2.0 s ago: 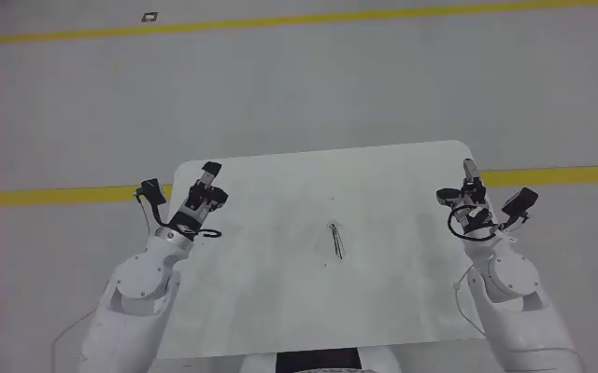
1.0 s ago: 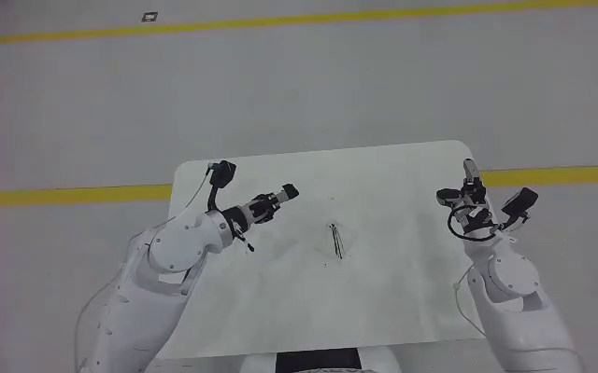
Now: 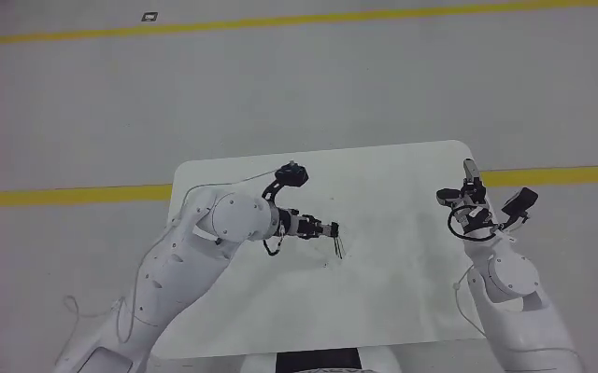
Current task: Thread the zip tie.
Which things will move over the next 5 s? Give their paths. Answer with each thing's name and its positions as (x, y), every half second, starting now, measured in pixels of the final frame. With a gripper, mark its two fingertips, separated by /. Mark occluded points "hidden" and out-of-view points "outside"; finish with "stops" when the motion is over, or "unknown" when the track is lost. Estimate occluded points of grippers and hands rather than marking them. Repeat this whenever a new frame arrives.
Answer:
robot's left gripper: (290, 216)/(336, 227) (300, 229)/(347, 248) (301, 228)/(347, 250) (301, 228)/(347, 250) (301, 228)/(347, 250) (294, 218)/(340, 236) (297, 225)/(343, 244) (297, 225)/(343, 244) (297, 213)/(342, 238) (301, 211)/(346, 236) (301, 211)/(346, 236)

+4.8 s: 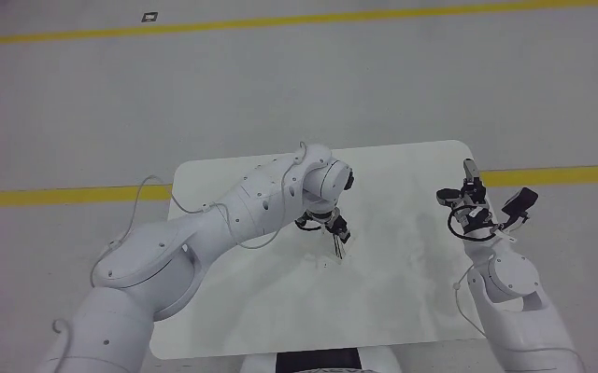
robot's left gripper: (301, 211)/(346, 236) (301, 211)/(346, 236) (303, 207)/(350, 230) (304, 206)/(351, 228) (317, 216)/(363, 242) (316, 222)/(360, 249) (323, 227)/(351, 242) (329, 236)/(336, 240) (321, 237)/(331, 242) (313, 229)/(326, 238) (317, 226)/(333, 235)

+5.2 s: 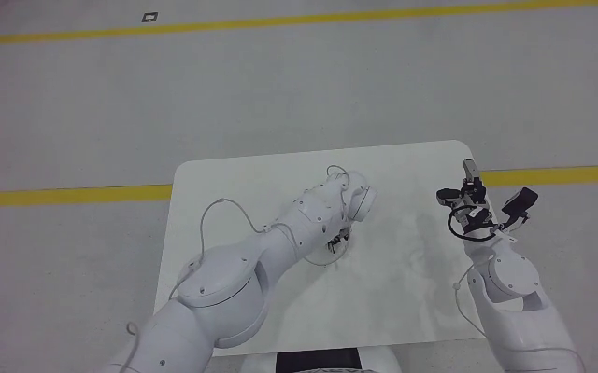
robot's left gripper: (318, 229)/(334, 237) (320, 230)/(334, 237) (324, 234)/(330, 236) (328, 228)/(329, 228) (327, 230)/(328, 231) (328, 230)/(329, 231) (319, 230)/(332, 236) (320, 232)/(332, 237) (325, 231)/(326, 231) (327, 227)/(327, 227) (330, 226)/(330, 226)

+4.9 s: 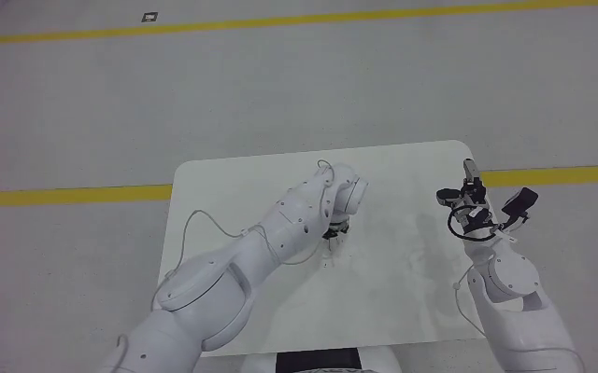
black zip tie: (332, 231) (332, 226) (323, 223) (315, 221) (306, 219) (303, 223) (283, 195) (277, 180) (276, 173) stops
robot's left gripper: (328, 226)/(329, 227) (335, 221)/(335, 221) (331, 229)/(331, 229) (323, 231)/(323, 231) (305, 218)/(306, 218) (300, 222)/(301, 222) (285, 196)/(285, 196) (270, 170)/(270, 170) (276, 171)/(276, 171) stops
robot's right gripper: (470, 156)/(443, 189) (470, 156)/(443, 189) (470, 156)/(443, 189) (470, 156)/(443, 189) (470, 156)/(443, 189) (470, 156)/(443, 189) (470, 156)/(443, 189) (470, 156)/(443, 189) (470, 156)/(443, 189) (457, 149)/(430, 182) (374, 131)/(359, 163)

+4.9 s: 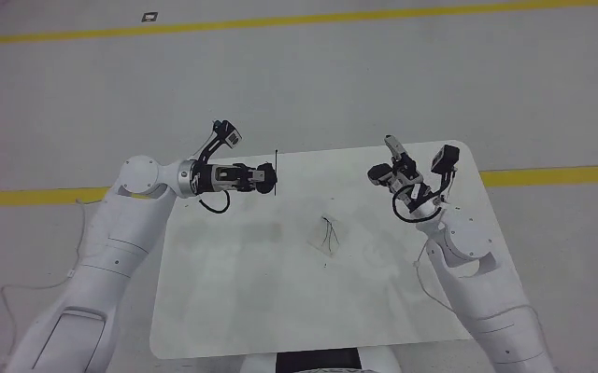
black zip tie: (276, 173) (284, 185) (293, 198) (298, 208) (297, 210) (297, 210) (297, 210) (297, 210) (297, 210) (297, 209) (299, 205)
robot's left gripper: (276, 171)/(276, 171) (288, 183)/(288, 183) (294, 199)/(294, 199) (295, 209)/(295, 209) stops
robot's right gripper: (390, 132)/(372, 166) (372, 132)/(353, 164) (339, 150)/(319, 182) (331, 148)/(312, 180) (327, 157)/(307, 184) (306, 171)/(301, 180) (300, 180)/(298, 186) (298, 181)/(296, 185) (298, 179)/(296, 183) stops

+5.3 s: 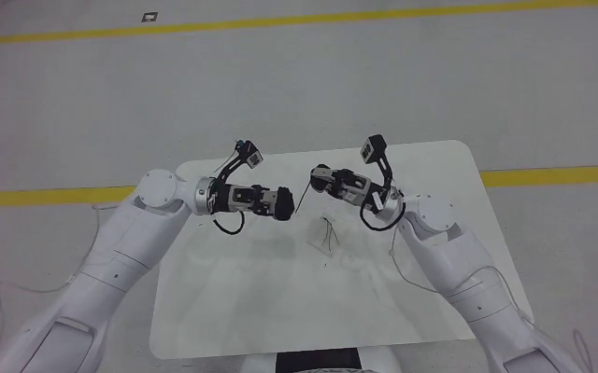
black zip tie: (306, 192) (313, 175) (318, 165) (316, 165) (315, 167) (315, 168) (309, 173) (305, 176) stops
robot's left gripper: (292, 202)/(288, 192) (282, 192)/(276, 175) (292, 180)/(289, 165) (295, 180)/(288, 161) (302, 188)/(286, 163) (299, 184)/(284, 159) (298, 184)/(281, 159) (300, 184)/(284, 159) (300, 183)/(282, 157) (300, 171)/(293, 159) (300, 170)/(296, 163)
robot's right gripper: (311, 166)/(310, 167) (321, 155)/(321, 155) (334, 144)/(334, 145) (330, 148)/(330, 148) (328, 152)/(328, 152) (327, 154)/(327, 155) (323, 157)/(322, 158) (322, 156)/(322, 156) (319, 158)/(319, 158) stops

